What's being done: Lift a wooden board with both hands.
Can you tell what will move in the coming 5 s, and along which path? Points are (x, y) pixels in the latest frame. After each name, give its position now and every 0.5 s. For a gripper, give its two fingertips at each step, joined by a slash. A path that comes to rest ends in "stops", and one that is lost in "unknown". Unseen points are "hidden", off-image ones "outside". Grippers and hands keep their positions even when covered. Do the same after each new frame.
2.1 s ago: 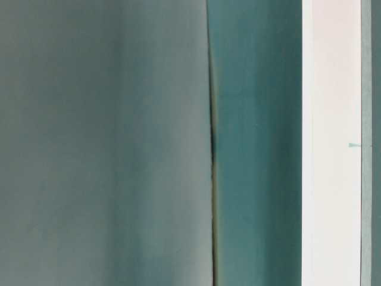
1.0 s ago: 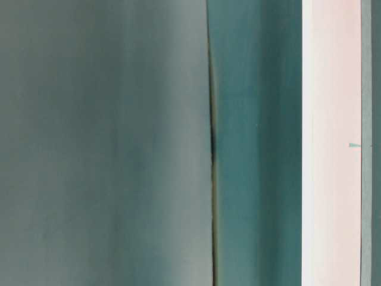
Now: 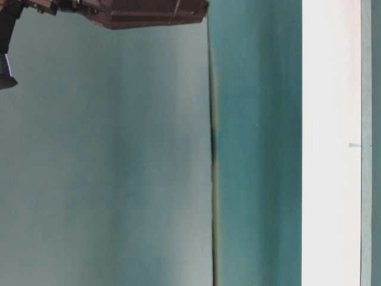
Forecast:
white wooden board: (332, 145) (332, 145) (332, 145) (332, 145) (332, 145) (332, 145) (331, 145) (330, 145) (306, 145) (242, 145) (166, 147)
right gripper: (202, 17)/(208, 6) (221, 17)/(241, 1) (254, 14)/(277, 0) (291, 10)/(315, 0) (320, 10)/(346, 0) (333, 13)/(359, 0) (339, 9)/(358, 0) (346, 4)/(353, 0) (322, 4)/(329, 0) (256, 3)/(262, 0) (179, 0)/(185, 0)
left gripper: outside (233, 284)/(250, 285) (261, 284)/(279, 285) (296, 285)/(315, 285) (320, 285)/(343, 285) (328, 285)/(353, 285) (335, 285)/(353, 285) (341, 285)/(349, 285) (316, 285)/(324, 285) (283, 285)/(291, 285) outside

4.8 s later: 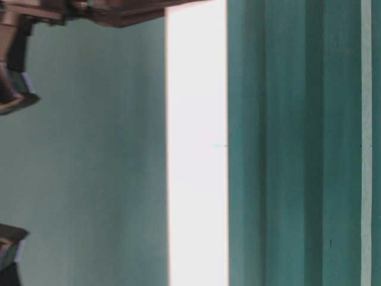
white wooden board: (197, 145) (125, 149) (51, 145) (3, 144) hidden hidden (17, 141) (102, 140) (190, 142) (249, 143) (284, 144)
right gripper: (210, 0)/(215, 0) (138, 0)/(144, 0) (58, 0)/(64, 0) outside outside outside outside (158, 0)/(164, 0) (202, 4)/(208, 1) (260, 8)/(266, 3) (296, 10)/(303, 5)
left gripper: outside outside outside outside outside outside outside (164, 285)/(170, 285) (208, 285)/(215, 285) (265, 285)/(271, 285) (300, 285)/(306, 285)

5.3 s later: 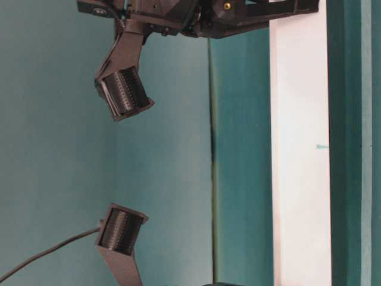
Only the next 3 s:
white wooden board: (300, 146) (319, 146) (327, 147) stops
right gripper: (313, 12)/(319, 7) (331, 11)/(337, 6) (341, 10)/(348, 5) (345, 10)/(351, 4) (345, 10)/(352, 4) (341, 13)/(362, 1) (336, 16)/(360, 1)
left gripper: (317, 285)/(323, 285) (336, 285)/(343, 285) (342, 285)/(348, 285) (342, 285)/(349, 285) (341, 285)/(350, 285) (336, 285)/(356, 285) (328, 285)/(352, 285)

